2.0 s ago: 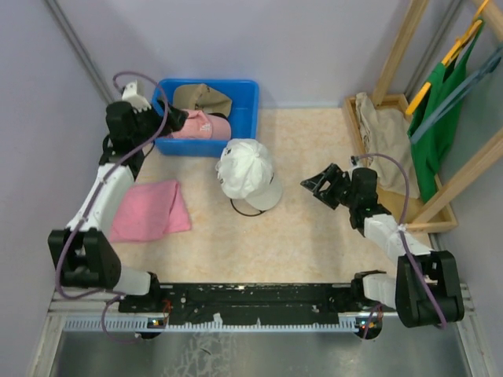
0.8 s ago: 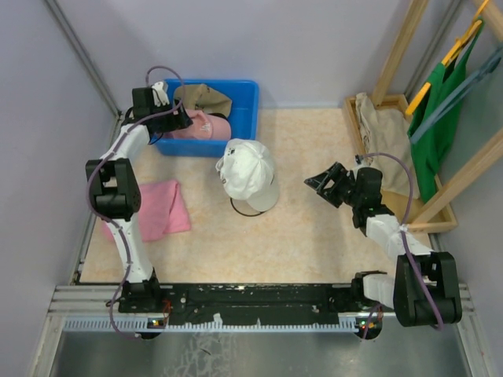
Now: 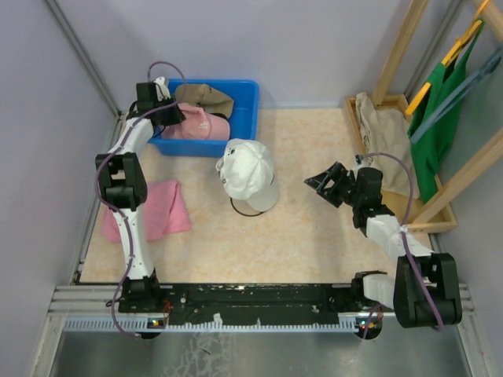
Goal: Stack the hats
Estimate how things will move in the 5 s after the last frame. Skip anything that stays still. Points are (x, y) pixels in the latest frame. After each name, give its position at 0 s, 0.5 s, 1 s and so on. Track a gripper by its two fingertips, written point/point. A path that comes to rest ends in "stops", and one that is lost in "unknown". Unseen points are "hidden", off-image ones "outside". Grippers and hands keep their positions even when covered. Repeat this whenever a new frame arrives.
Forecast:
pink baseball cap: (196, 125) (191, 122) (187, 89) (199, 93) (201, 103) (201, 105) (203, 107) (206, 111) (232, 107) (246, 104) (249, 106)
robot's left gripper: (181, 119)/(184, 118) (182, 111)/(182, 111) (174, 72)/(174, 72) (181, 72)/(181, 72) (181, 82)/(181, 82) (183, 85)/(183, 85) (185, 86)/(185, 86) (185, 86)/(185, 86) (166, 120)/(171, 116) (194, 165)/(200, 162) (209, 164)/(215, 161)
robot's right gripper: (306, 180)/(317, 190) (309, 178)/(320, 186) (293, 167)/(302, 168) (258, 155)/(265, 148) (249, 144)/(253, 135) (237, 141)/(239, 130) (229, 136)/(230, 128) (225, 136)/(225, 135) (265, 119)/(264, 119) (265, 119)/(265, 119) (273, 119)/(273, 119)

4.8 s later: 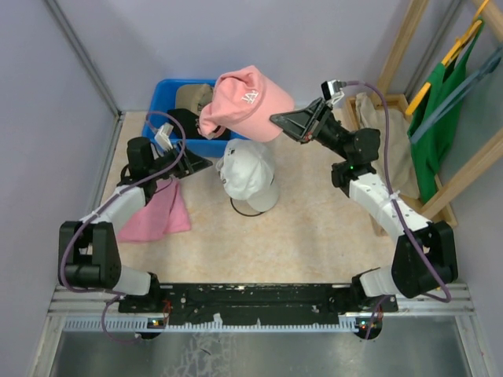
pink baseball cap: (247, 104) (252, 111) (250, 118) (243, 129) (245, 153) (246, 166) (250, 175) (256, 181) (258, 185) stops
white baseball cap: (249, 174) (249, 174) (247, 175) (245, 177) (244, 177) (246, 179) (252, 181) (254, 183) hidden hidden hidden
robot's left gripper: (205, 165)/(212, 163) (221, 163)/(225, 161) (225, 156)/(226, 156) (226, 154)/(226, 154) (226, 155)/(226, 155) (225, 160)/(225, 160) (225, 184)/(225, 184) (225, 186)/(225, 186) (225, 186)/(225, 186) (216, 178)/(217, 176) (187, 151)/(194, 146)
robot's right gripper: (270, 117)/(270, 117) (276, 122)/(276, 122) (275, 126)/(275, 126) (263, 137)/(263, 137) (270, 164)/(269, 164) (273, 179)/(272, 180) (276, 186)/(276, 186) (284, 195)/(284, 195) (289, 202)/(289, 203) stops

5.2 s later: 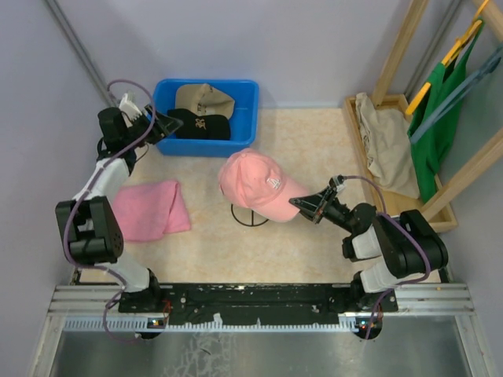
black baseball cap: (200, 126) (200, 126) (202, 126) (205, 126) (209, 126) (211, 126) (211, 126) (211, 126) (210, 125) (207, 125) (196, 89)
robot's left gripper: (173, 128)/(182, 123) (163, 114)/(176, 110) (171, 125)/(186, 121) (180, 126)/(186, 124) (187, 134)/(187, 134) (175, 103)/(175, 103) (188, 118)/(199, 115) (195, 122)/(211, 121) (192, 124)/(209, 124) (198, 124)/(198, 124) (179, 89)/(179, 89)
robot's right gripper: (290, 200)/(290, 201) (290, 200)/(290, 200) (290, 199)/(289, 202) (292, 196)/(289, 203) (294, 199)/(293, 205) (294, 202)/(299, 209) (294, 203)/(302, 213) (295, 202)/(304, 212) (295, 201)/(303, 211) (298, 198)/(310, 206) (302, 191)/(318, 198)

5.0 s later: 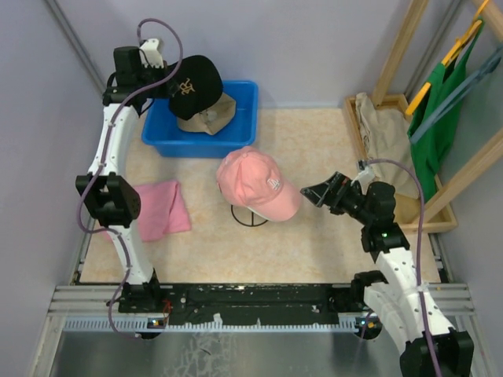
black baseball cap: (195, 86) (206, 96) (225, 117) (233, 130) (234, 132) (234, 134) (232, 132) (229, 129) (228, 131) (233, 148) (243, 156)
robot's left gripper: (179, 87)/(179, 87) (186, 88)/(186, 88) (202, 114)/(202, 114) (212, 129)/(212, 129) (215, 132)/(215, 132) (216, 129)/(216, 129) (209, 122)/(216, 127) (146, 139)/(170, 135) (171, 171)/(187, 165) (178, 175)/(192, 167) (198, 179)/(210, 172)
robot's right gripper: (302, 189)/(318, 195) (285, 173)/(299, 167) (265, 145)/(278, 135) (255, 133)/(267, 123) (253, 137)/(259, 133) (254, 142)/(256, 140) (254, 143)/(255, 143) (253, 130)/(253, 130) (254, 141)/(254, 142) (255, 154)/(255, 154) (266, 161)/(266, 162)

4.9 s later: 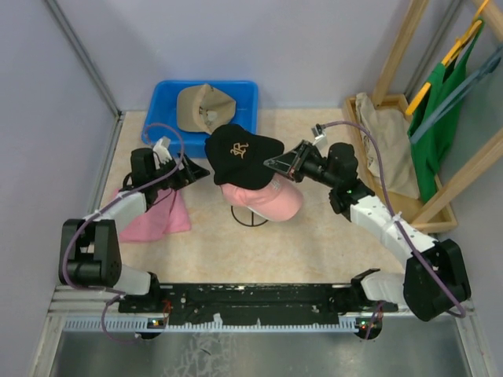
black baseball cap: (242, 156) (246, 156) (247, 157) (254, 170) (258, 173) (257, 174) (257, 175) (258, 175) (261, 177) stops
robot's left gripper: (196, 179)/(208, 172) (206, 174)/(216, 168) (215, 176)/(224, 169) (219, 174)/(227, 169) (221, 179)/(224, 177) (213, 178)/(216, 176) (210, 175)/(216, 170) (222, 178)/(227, 173) (228, 179)/(230, 178) (226, 177)/(227, 176) (220, 177)/(223, 174)
robot's right gripper: (265, 162)/(265, 162) (270, 161)/(270, 162) (271, 163)/(271, 164) (279, 180)/(280, 181) (287, 184)/(288, 184) (286, 185)/(287, 185) (287, 186)/(287, 186) (287, 186)/(288, 187) (291, 187)/(291, 188) (297, 190)/(297, 191) (296, 189)/(297, 189)

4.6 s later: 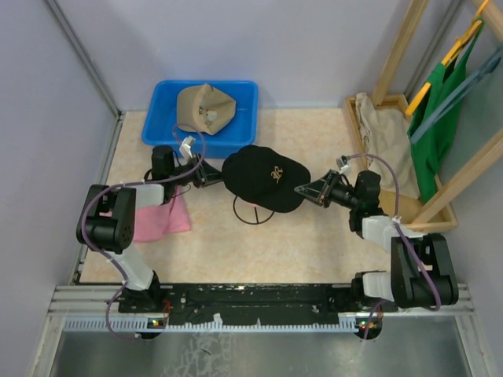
pink baseball cap: (263, 181) (263, 180) (261, 179) (259, 177) (259, 177) (258, 177) (256, 177) stops
black baseball cap: (264, 178) (263, 178) (262, 176) (260, 174) (260, 174) (259, 174) (257, 174) stops
black wire hat stand: (254, 196) (254, 195) (253, 193) (251, 191) (251, 191) (251, 191) (249, 190) stops
robot's left gripper: (224, 177)/(226, 176) (213, 175)/(219, 170) (206, 183)/(211, 178) (210, 187)/(215, 182) (210, 184)/(215, 179) (209, 180)/(215, 176) (210, 181)/(216, 176) (210, 180)/(216, 176) (207, 168)/(214, 163) (182, 127)/(197, 121) (185, 104)/(201, 97)
robot's right gripper: (297, 190)/(297, 191) (296, 189)/(297, 190) (291, 185)/(292, 188) (297, 180)/(308, 193) (300, 184)/(308, 196) (296, 182)/(296, 195) (289, 186)/(289, 193) (289, 189)/(289, 190) (292, 186)/(292, 196) (299, 178)/(310, 185) (305, 185)/(320, 192)

